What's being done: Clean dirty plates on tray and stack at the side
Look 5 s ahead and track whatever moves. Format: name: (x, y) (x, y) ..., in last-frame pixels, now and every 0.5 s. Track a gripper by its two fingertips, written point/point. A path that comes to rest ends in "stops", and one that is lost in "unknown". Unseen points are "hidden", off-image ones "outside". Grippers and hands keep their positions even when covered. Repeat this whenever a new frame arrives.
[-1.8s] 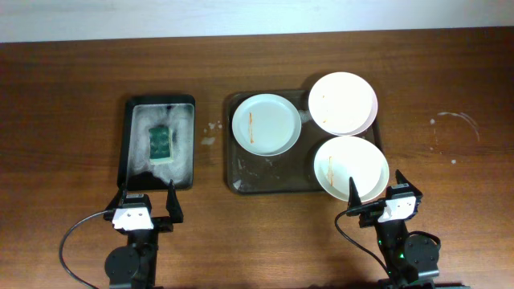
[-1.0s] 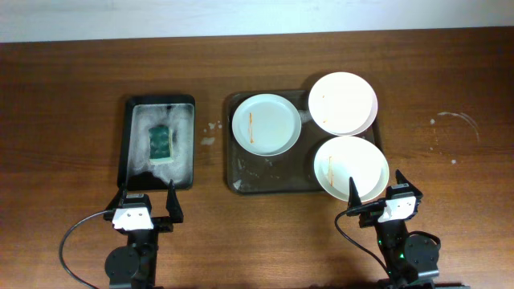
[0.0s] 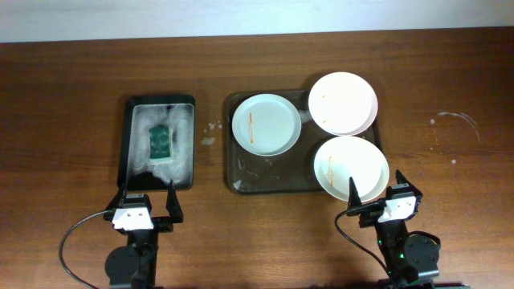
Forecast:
pale blue plate: (267, 124) (267, 124) (267, 124) (267, 124) (267, 124) (267, 124) (267, 124) (266, 126) (265, 131) (264, 136) (265, 140)
robot's left gripper: (127, 184)/(170, 182) (127, 184)/(170, 182) (126, 184)/(169, 181) (107, 175)/(156, 172) (102, 140)/(154, 140) (127, 124)/(171, 122) (142, 134)/(180, 129) (133, 128)/(173, 123) (133, 123)/(172, 119) (136, 127)/(174, 122) (136, 127)/(174, 123)
robot's right gripper: (352, 179)/(395, 172) (353, 179)/(395, 172) (349, 180)/(390, 171) (348, 179)/(392, 162) (340, 141)/(382, 125) (299, 119)/(326, 114) (288, 118)/(311, 120) (284, 126)/(304, 129) (285, 125)/(298, 127) (293, 140)/(294, 140) (284, 140)/(302, 142)

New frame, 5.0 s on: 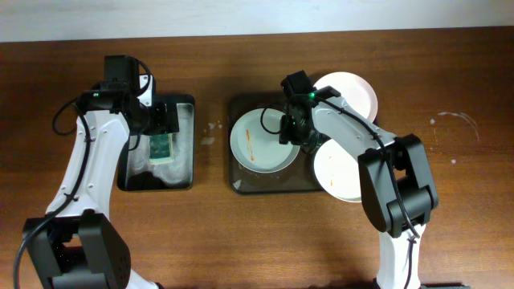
green sponge: (161, 144) (161, 144) (161, 144) (161, 144) (161, 144) (161, 146) (157, 140) (159, 133) (164, 129) (163, 124) (193, 118)
robot's left gripper: (136, 127)/(174, 123) (137, 134)/(175, 130) (144, 138)/(181, 133) (157, 139)/(175, 137) (148, 139)/(176, 136) (158, 146)/(170, 145) (159, 137)/(160, 137) (162, 132)/(162, 132) (169, 121)/(169, 121) (167, 119)/(167, 119) (187, 113)/(187, 113)
robot's right gripper: (284, 140)/(302, 142) (288, 131)/(295, 132) (292, 136)/(294, 136) stops

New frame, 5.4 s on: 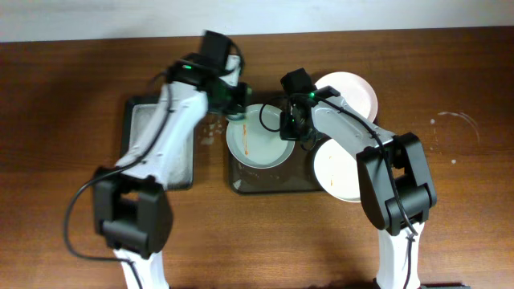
green sponge: (236, 111) (242, 128) (245, 135) (247, 127) (247, 128) (247, 138) (249, 132) (256, 128) (256, 131) (257, 130) (262, 129)
robot's left gripper: (242, 106)/(242, 106) (254, 130)/(254, 130) (245, 133)/(245, 133) (247, 124)/(247, 124) (250, 125)/(250, 125) (248, 144)/(248, 144) (251, 127)/(251, 127) (251, 121)/(251, 121) (269, 123)/(269, 123) (244, 137)/(244, 137) (269, 121)/(269, 121)

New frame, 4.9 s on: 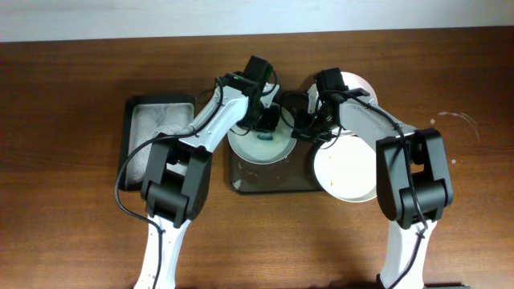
green sponge: (265, 132) (250, 123) (242, 137) (248, 131) (254, 134) (255, 134) (243, 131) (244, 128) (241, 107) (239, 102) (239, 101)
pale blue plate: (262, 132) (262, 133) (263, 135) (263, 131) (263, 132) (262, 132) (262, 134) (263, 136) (287, 118) (321, 108) (326, 95)
robot's left gripper: (272, 128)/(272, 128) (248, 114)/(248, 114) (245, 142)/(245, 142) (249, 121)/(249, 121) (269, 145)/(269, 145) (254, 122)/(254, 122) (245, 139)/(245, 139) (250, 128)/(250, 128) (241, 99)/(241, 99) (243, 96)/(243, 96) (243, 95)/(243, 95)
robot's right gripper: (293, 136)/(293, 136) (293, 136)/(293, 136) (293, 136)/(293, 137) (293, 136)/(293, 136) (293, 137)/(293, 137) (293, 136)/(293, 136) (293, 137)/(293, 137) (294, 139)/(294, 139) (340, 118)/(340, 118) (361, 106)/(361, 106) (357, 105)/(357, 105)

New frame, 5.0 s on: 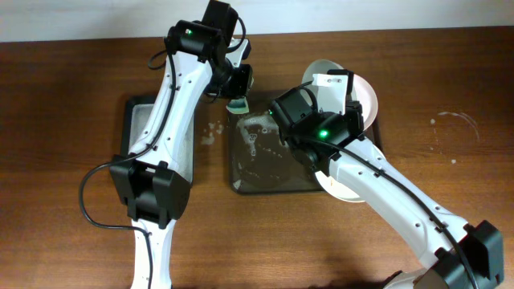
pale blue plate: (326, 95) (326, 95) (325, 95) (326, 95) (344, 80) (356, 74) (370, 81) (384, 88) (451, 108) (457, 134) (452, 136)
robot's right gripper: (357, 105)/(357, 105) (356, 106)/(357, 106) (353, 106)/(353, 106) (349, 111)/(350, 111) (367, 95)/(367, 95) (374, 88)/(375, 89) (373, 84)/(374, 84) (400, 90)/(400, 90) (490, 132)/(490, 132) (483, 153)/(488, 159) (451, 131)/(460, 144)

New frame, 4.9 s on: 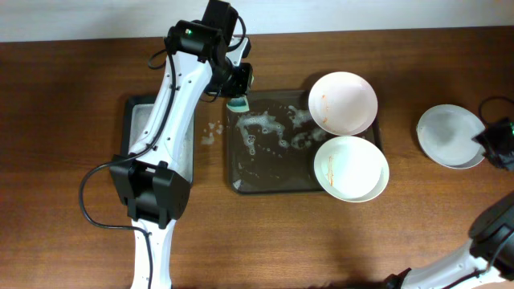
green sponge: (239, 100) (234, 99) (211, 95) (196, 92) stops
pale green plate: (351, 169) (351, 169) (351, 169) (351, 169) (348, 161) (298, 155) (292, 154) stops
pale pink plate: (343, 104) (343, 104) (343, 104) (343, 104) (338, 91) (338, 91) (338, 92) (338, 92) (338, 92) (337, 92) (341, 101)
robot's left gripper: (243, 93)/(243, 93) (241, 92)/(241, 92) (216, 86)/(216, 86) (199, 82)/(199, 82) (200, 82)/(200, 82) (200, 83)/(200, 83) (200, 85)/(200, 85) stops
robot's right gripper: (472, 138)/(482, 151) (359, 138)/(371, 144) (311, 156)/(325, 155) (306, 168)/(314, 167) (311, 166)/(311, 166) (254, 151)/(261, 151) (284, 94)/(307, 97) (338, 99)/(354, 106) (341, 125)/(358, 132) (333, 106)/(349, 112) (336, 117)/(352, 123)

